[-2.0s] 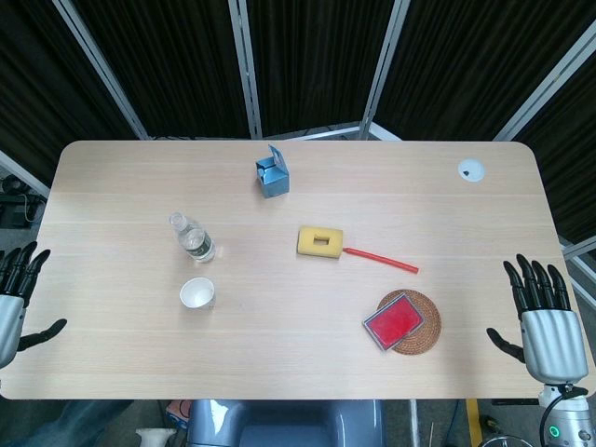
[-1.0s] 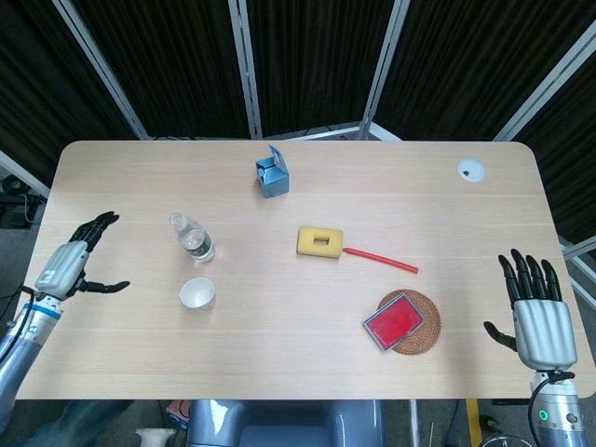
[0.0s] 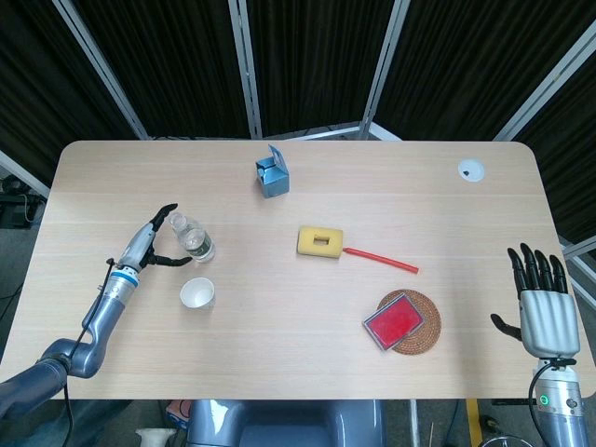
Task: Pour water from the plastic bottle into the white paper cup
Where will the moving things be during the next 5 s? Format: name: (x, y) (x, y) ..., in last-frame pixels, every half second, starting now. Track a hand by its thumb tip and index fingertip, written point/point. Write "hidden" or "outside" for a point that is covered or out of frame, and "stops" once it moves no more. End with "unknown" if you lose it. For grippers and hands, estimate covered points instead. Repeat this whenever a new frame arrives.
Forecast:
clear plastic water bottle: (194, 238) (194, 238) (194, 238) (186, 231) (166, 221) (113, 237) (118, 254) (145, 257) stops
left robot hand: (192, 258)/(177, 205) (205, 251)/(192, 198) (211, 250)/(202, 204) (203, 239)/(203, 220) (185, 233)/(184, 216) (128, 250)/(128, 223) (124, 270)/(132, 238) (141, 270)/(156, 238) (146, 271)/(164, 240) (148, 272)/(166, 242) (149, 273)/(168, 243)
right robot hand: (492, 315)/(508, 249) (495, 313)/(516, 247) (498, 312)/(520, 245) (499, 312)/(519, 245) (497, 314)/(519, 247) (496, 318)/(516, 250) (499, 320)/(520, 252) (504, 319)/(527, 252) (506, 318)/(530, 251) stops

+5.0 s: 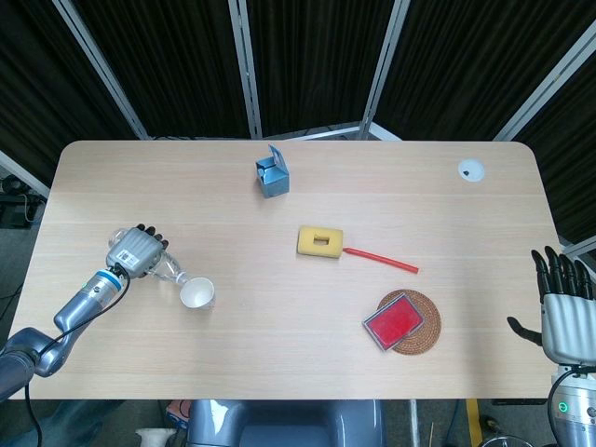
clear plastic water bottle: (146, 255) (142, 250) (142, 249) (144, 249) (149, 251) (151, 254) (162, 236) (176, 232) (179, 234) (182, 243) (181, 249)
left robot hand: (149, 273)/(168, 243) (147, 268)/(165, 238) (147, 267)/(165, 237) (149, 267)/(168, 238) (152, 268)/(170, 239) (151, 271)/(170, 241) (178, 249)/(180, 225) (196, 240)/(197, 224) (197, 240)/(197, 227) (199, 249)/(199, 232) (200, 260)/(192, 222)

